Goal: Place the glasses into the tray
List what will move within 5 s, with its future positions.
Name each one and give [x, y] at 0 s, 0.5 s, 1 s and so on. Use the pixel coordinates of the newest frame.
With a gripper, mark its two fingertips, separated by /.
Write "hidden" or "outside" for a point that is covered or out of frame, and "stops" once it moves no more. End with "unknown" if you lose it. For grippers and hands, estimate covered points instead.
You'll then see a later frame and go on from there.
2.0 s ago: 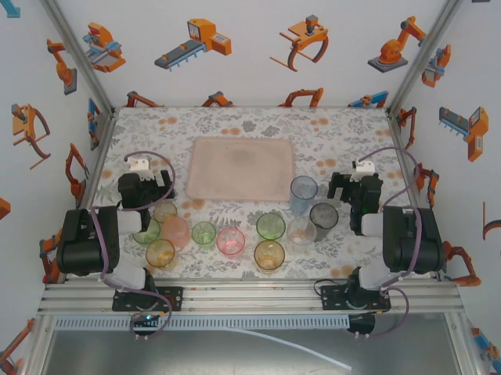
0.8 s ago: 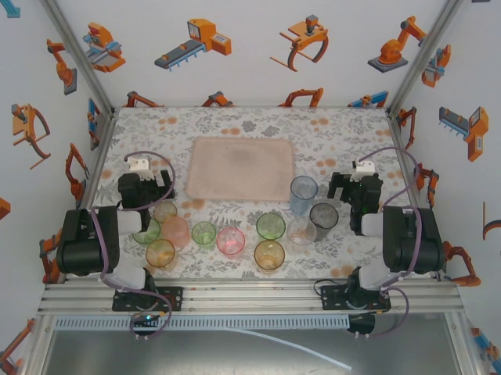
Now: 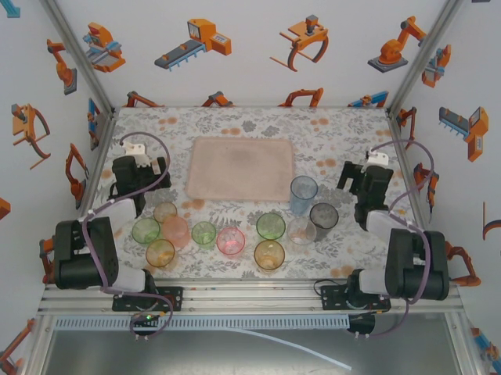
blue glass: [303, 195] [303, 195] [303, 195] [303, 195] [303, 195] [304, 196] [305, 197] [306, 194] [308, 194] [310, 185] [307, 168]
robot's left gripper: [137, 167]/[163, 164] [126, 153]/[155, 150] [131, 142]/[159, 145] [152, 147]/[179, 156] [155, 142]/[182, 151] stops
robot's right gripper: [351, 167]/[378, 174] [362, 147]/[389, 159] [357, 146]/[377, 156] [317, 172]/[335, 174] [316, 182]/[330, 183] [317, 183]/[327, 184] [319, 180]/[325, 180] [322, 177]/[323, 177] [324, 177]/[324, 177] [326, 169]/[326, 169] [325, 148]/[325, 148]

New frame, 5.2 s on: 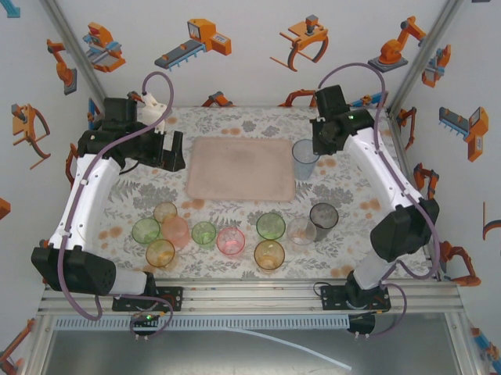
blue glass: [305, 159] [297, 150] [288, 141] [285, 137] stops
robot's left gripper: [155, 144]/[182, 152] [156, 145]/[183, 154] [158, 146]/[185, 155] [160, 149]/[186, 157] [161, 150]/[187, 158] [162, 151]/[187, 159] [162, 151]/[187, 159] [161, 151]/[187, 159] [158, 152]/[184, 162] [163, 156]/[187, 168] [178, 160]/[199, 174]
robot's right gripper: [322, 141]/[322, 141] [314, 130]/[314, 130] [304, 124]/[304, 124] [300, 119]/[300, 119] [300, 119]/[300, 119] [299, 119]/[299, 119] [297, 120]/[304, 120] [295, 121]/[307, 122] [297, 118]/[311, 118] [319, 133]/[334, 134] [336, 189]/[351, 192]

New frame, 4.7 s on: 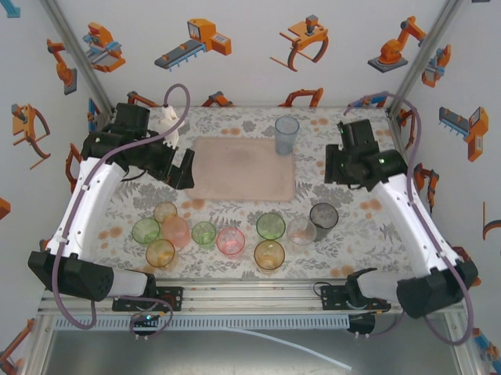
dark grey glass: [323, 221] [323, 221] [323, 221] [323, 221] [324, 219] [325, 216] [325, 205] [317, 184] [301, 162] [291, 151] [289, 154]
robot's right gripper: [331, 166]/[347, 167] [336, 195]/[350, 198] [338, 207]/[349, 210] [339, 207]/[346, 208] [341, 206]/[344, 207] [342, 206]/[345, 207] [345, 194]/[347, 194] [335, 168]/[337, 169] [316, 141]/[318, 141] [307, 138]/[309, 139] [304, 139]/[306, 139]

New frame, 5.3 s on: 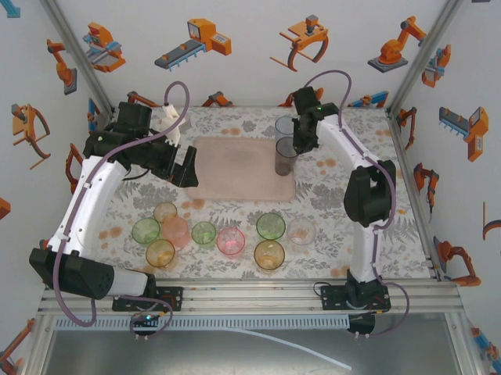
robot's right gripper: [302, 141]/[304, 141] [302, 141]/[304, 142] [301, 141]/[304, 141] [297, 140]/[306, 141] [297, 142]/[307, 143] [304, 137]/[315, 139] [323, 196]/[336, 197] [322, 207]/[334, 209] [315, 213]/[328, 214] [313, 219]/[325, 219] [316, 220]/[324, 220]

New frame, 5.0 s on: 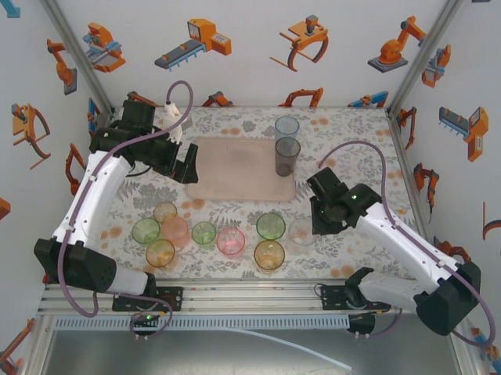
clear glass: [302, 234] [304, 232] [303, 224] [298, 206] [294, 187] [290, 181] stops
robot's right gripper: [316, 220]/[324, 220] [321, 219]/[322, 219] [324, 217]/[324, 217] [321, 194]/[321, 194] [311, 171]/[311, 171] [307, 164]/[307, 164] [302, 165]/[302, 165] [301, 165]/[302, 165] [299, 165]/[303, 165] [295, 162]/[304, 162] [298, 158]/[308, 158]

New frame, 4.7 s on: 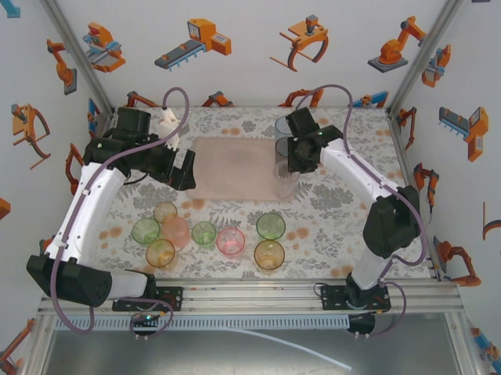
tall green glass: [270, 228] [270, 228] [270, 228] [270, 228] [270, 228] [270, 228] [270, 228] [268, 227] [268, 225] [256, 210] [250, 174]
robot's left gripper: [171, 159]/[195, 172] [173, 159]/[196, 172] [223, 170]/[238, 193] [257, 184]/[270, 206] [267, 197]/[277, 216] [270, 201]/[278, 215] [271, 202]/[276, 212] [272, 204]/[273, 207] [270, 202]/[271, 204] [256, 184]/[258, 187] [245, 151]/[247, 153]
robot's right gripper: [294, 160]/[304, 160] [302, 156]/[313, 157] [327, 185]/[337, 186] [355, 202]/[365, 207] [356, 209]/[365, 214] stops

